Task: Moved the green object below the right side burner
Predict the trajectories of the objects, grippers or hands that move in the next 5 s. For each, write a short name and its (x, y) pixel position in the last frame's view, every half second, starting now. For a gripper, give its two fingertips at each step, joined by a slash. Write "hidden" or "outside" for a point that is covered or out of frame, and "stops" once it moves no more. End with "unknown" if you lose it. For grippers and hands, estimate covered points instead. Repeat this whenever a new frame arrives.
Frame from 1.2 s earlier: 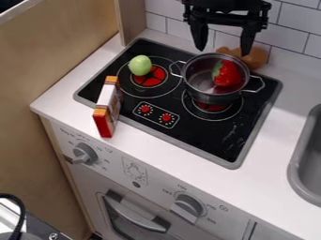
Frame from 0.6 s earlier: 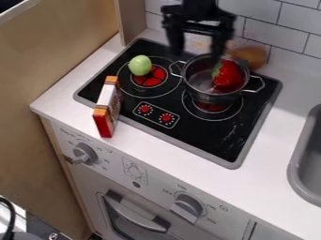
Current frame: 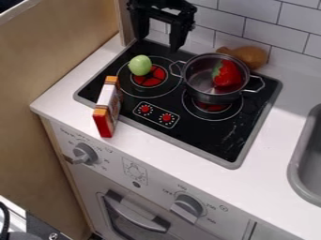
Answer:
green toy pear: (140, 66) (140, 66) (140, 66) (140, 66) (140, 66) (142, 65) (143, 65) (144, 63) (139, 55) (156, 39) (202, 75)
black robot gripper: (140, 40)/(174, 52) (137, 42)/(171, 54) (136, 51)/(166, 63) (122, 48)/(150, 66) (121, 48)/(148, 66) (125, 54)/(149, 70) (128, 61)/(151, 75) (130, 65)/(151, 76) (126, 58)/(148, 68) (141, 41)/(168, 53) (184, 74)/(217, 88)

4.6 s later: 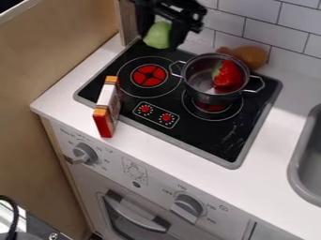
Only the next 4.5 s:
green toy pear: (159, 36) (204, 82) (214, 116) (217, 130) (214, 130) (212, 130) stops
black robot gripper: (143, 38)/(172, 50) (186, 81)/(218, 95) (195, 117)/(227, 133) (195, 133)/(231, 151) (189, 136)/(231, 156) (185, 138)/(231, 159) (185, 126)/(232, 146) (188, 111)/(234, 131) (163, 80)/(201, 95) (136, 52)/(167, 64)

